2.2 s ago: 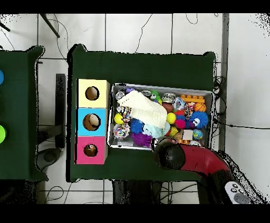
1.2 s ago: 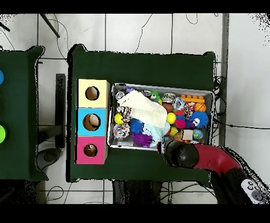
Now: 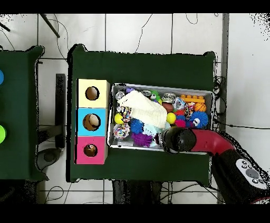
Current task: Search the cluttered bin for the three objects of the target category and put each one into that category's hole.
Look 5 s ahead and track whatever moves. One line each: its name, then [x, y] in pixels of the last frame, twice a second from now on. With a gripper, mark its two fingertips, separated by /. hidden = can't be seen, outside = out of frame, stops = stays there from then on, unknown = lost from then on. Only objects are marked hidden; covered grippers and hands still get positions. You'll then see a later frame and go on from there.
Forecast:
light blue cloth: [156, 132] [156, 132] [157, 132] [158, 131] [163, 129] [168, 127] [173, 124] [174, 123] [175, 122] [179, 119] [181, 116]
gripper: [158, 137]/[166, 136] [158, 134]/[166, 133] [160, 133]/[167, 132] [162, 133]/[169, 132] [169, 126]/[177, 125] [179, 117]/[187, 117] [186, 113]/[193, 113] [185, 113]/[192, 113] [185, 112]/[193, 111] [185, 106]/[192, 105] [186, 104]/[191, 104]

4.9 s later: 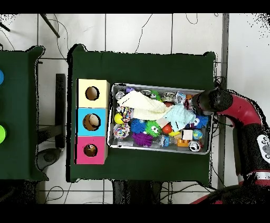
light blue cloth: [181, 117] [182, 116] [178, 119] [175, 124] [173, 130] [163, 132] [151, 130] [148, 130] stops
gripper: [186, 105]/[191, 104] [189, 104]/[189, 104] [187, 110]/[187, 110] [187, 116]/[187, 116] [183, 127]/[183, 127] [164, 127]/[164, 127] [145, 126]/[145, 126] [139, 128]/[145, 127] [138, 128]/[146, 127] [138, 126]/[147, 125] [142, 131]/[152, 130]

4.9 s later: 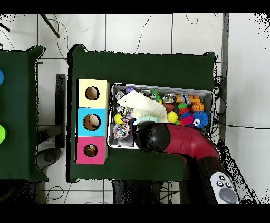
gripper: [142, 129]/[151, 128] [144, 127]/[154, 126] [145, 123]/[155, 123] [149, 119]/[159, 118] [173, 106]/[183, 107] [197, 103]/[207, 104] [197, 103]/[206, 105] [182, 105]/[191, 106] [175, 105]/[183, 105] [178, 105]/[185, 105] [179, 112]/[187, 112]

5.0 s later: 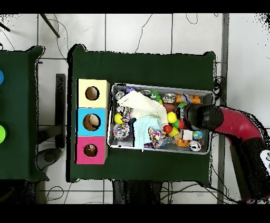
gripper: [179, 112]/[187, 112] [174, 121]/[182, 120] [176, 130]/[184, 129] [178, 134]/[186, 133] [180, 135]/[188, 135] [186, 136]/[194, 136] [187, 136]/[195, 136] [186, 133]/[194, 132] [186, 131]/[194, 131] [190, 129]/[194, 129] [191, 124]/[191, 124]

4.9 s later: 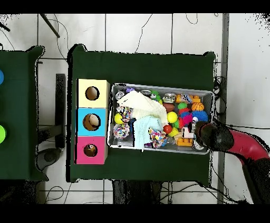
gripper: [194, 124]/[194, 124] [186, 125]/[186, 125] [187, 125]/[187, 125] [184, 125]/[191, 124] [184, 125]/[191, 124] [183, 127]/[191, 126] [182, 133]/[190, 132] [179, 136]/[186, 134] [175, 140]/[183, 138] [177, 142]/[184, 141] [178, 146]/[186, 145]

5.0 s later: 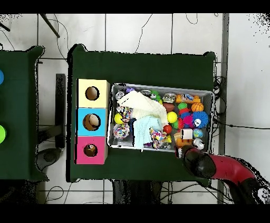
orange toy brick: [184, 143] [184, 142] [184, 142] hidden hidden hidden hidden hidden [172, 141] stops
crushed silver can: [199, 144] [199, 145] [199, 145] hidden hidden [195, 143] [192, 141] [190, 141] [192, 143] hidden hidden
gripper: [178, 147]/[186, 146] [176, 146]/[184, 146] [177, 146]/[184, 145] [177, 145]/[184, 144] [176, 142]/[183, 141] [173, 137]/[181, 136] [171, 134]/[178, 133] [170, 133]/[177, 131] [170, 131]/[178, 129] [178, 135]/[187, 133] [181, 136]/[190, 135]

